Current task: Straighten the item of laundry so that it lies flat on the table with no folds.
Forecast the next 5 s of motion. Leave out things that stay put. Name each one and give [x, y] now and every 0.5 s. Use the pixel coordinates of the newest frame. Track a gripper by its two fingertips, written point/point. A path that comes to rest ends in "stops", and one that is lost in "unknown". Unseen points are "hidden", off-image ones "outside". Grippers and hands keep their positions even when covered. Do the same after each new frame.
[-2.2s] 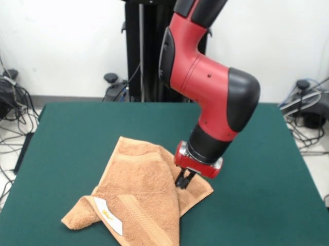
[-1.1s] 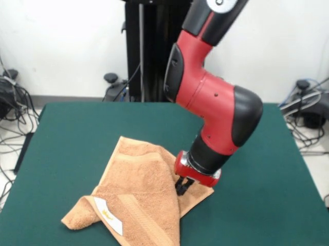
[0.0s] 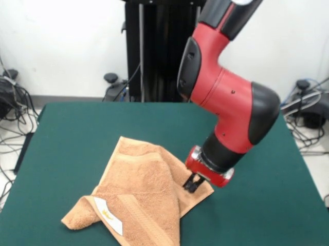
gripper: [183, 193]/[183, 193] [205, 174]/[205, 174] [203, 162]/[203, 162] [191, 175]/[191, 175] [192, 174]/[192, 174] [187, 172]/[187, 172] [186, 174]/[186, 174] [186, 174]/[186, 174] [185, 175]/[185, 175] [180, 177]/[180, 177] [176, 180]/[176, 180]

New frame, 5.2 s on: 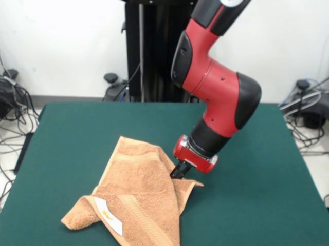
gripper: [174, 181]/[174, 181] [176, 182]/[176, 182] [181, 181]/[181, 181] [189, 181]/[189, 181] [170, 174]/[170, 174] [39, 131]/[39, 131] outside outside outside [15, 111]/[15, 111] [37, 113]/[37, 113]

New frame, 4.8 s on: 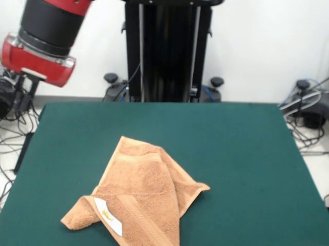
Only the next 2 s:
gripper: [26, 111]/[26, 111] [39, 114]/[39, 114] [36, 118]/[36, 118] [38, 116]/[38, 116] [66, 90]/[66, 90]

